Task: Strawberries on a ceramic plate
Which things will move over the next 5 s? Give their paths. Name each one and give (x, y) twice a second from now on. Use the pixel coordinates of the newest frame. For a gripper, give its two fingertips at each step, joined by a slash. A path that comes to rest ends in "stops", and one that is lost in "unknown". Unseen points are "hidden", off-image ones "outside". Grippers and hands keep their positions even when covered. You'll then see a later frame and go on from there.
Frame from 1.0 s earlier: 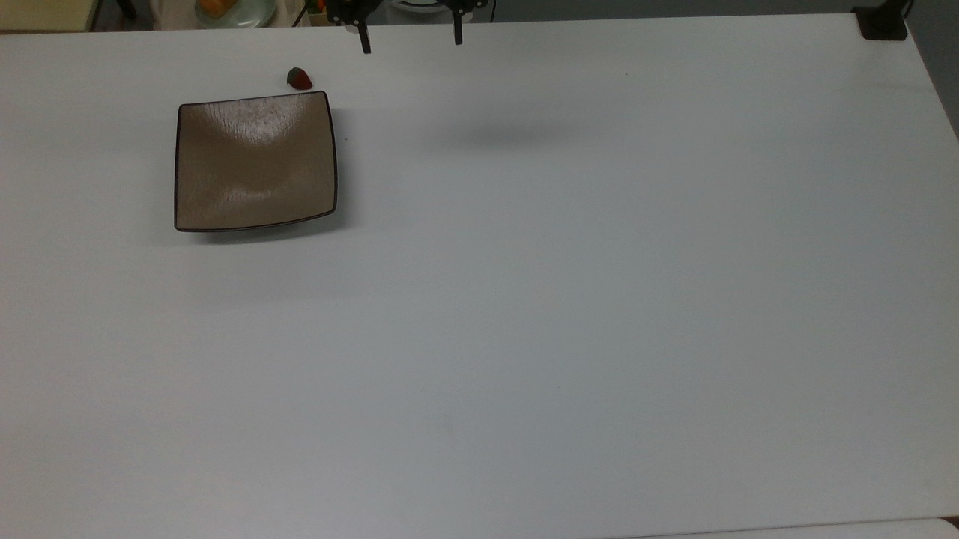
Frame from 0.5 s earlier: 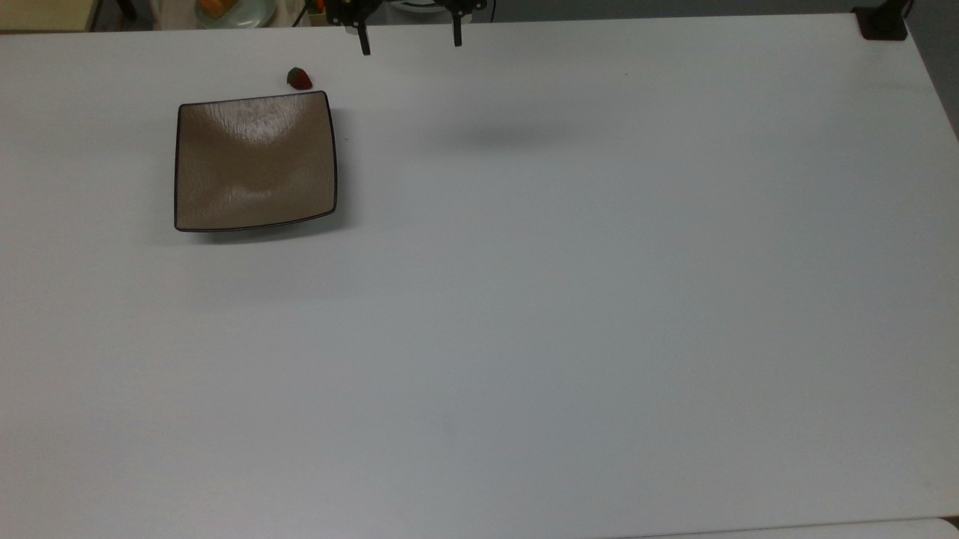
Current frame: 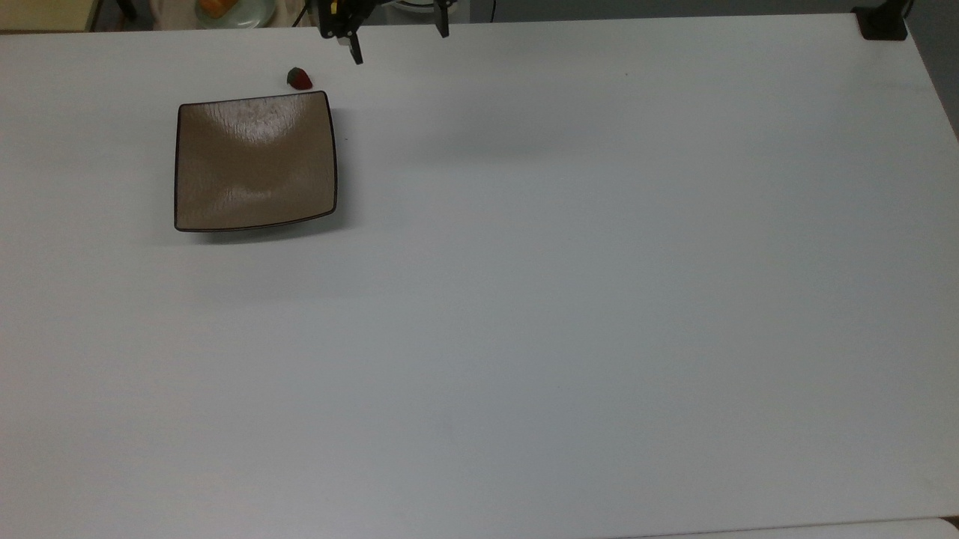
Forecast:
red strawberry: (300, 78) (300, 78) (300, 78) (300, 78) (300, 78) (300, 78) (300, 78) (298, 78) (297, 77) (286, 48) (268, 26)
gripper: (361, 56)/(439, 35) (331, 44)/(400, 8) (319, 7)/outside outside (271, 34)/(331, 12) (264, 68)/(320, 51) (272, 85)/(319, 68) (286, 82)/(305, 75) (286, 82)/(304, 75) (276, 51)/(295, 45) (253, 24)/(276, 17)

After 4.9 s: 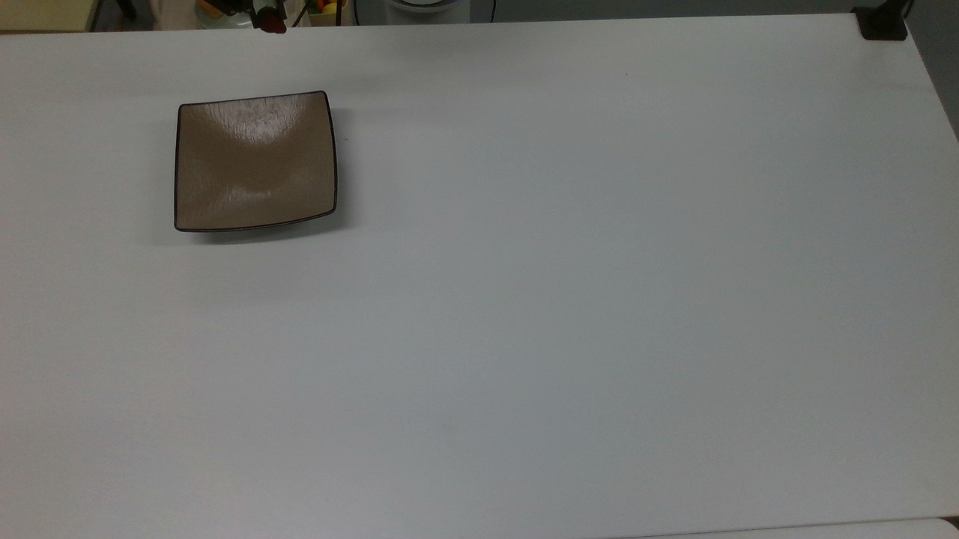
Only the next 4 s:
red strawberry: (270, 19) (258, 57) (257, 104) (258, 146) (272, 166) (282, 172) stops
gripper: (258, 23)/(280, 16) (243, 59)/(267, 52) (234, 116)/(257, 110) (244, 149)/(265, 142) (248, 166)/(270, 159) (223, 165)/(286, 144) (209, 78)/(284, 59) (288, 20)/(367, 9) (351, 49)/(432, 45)

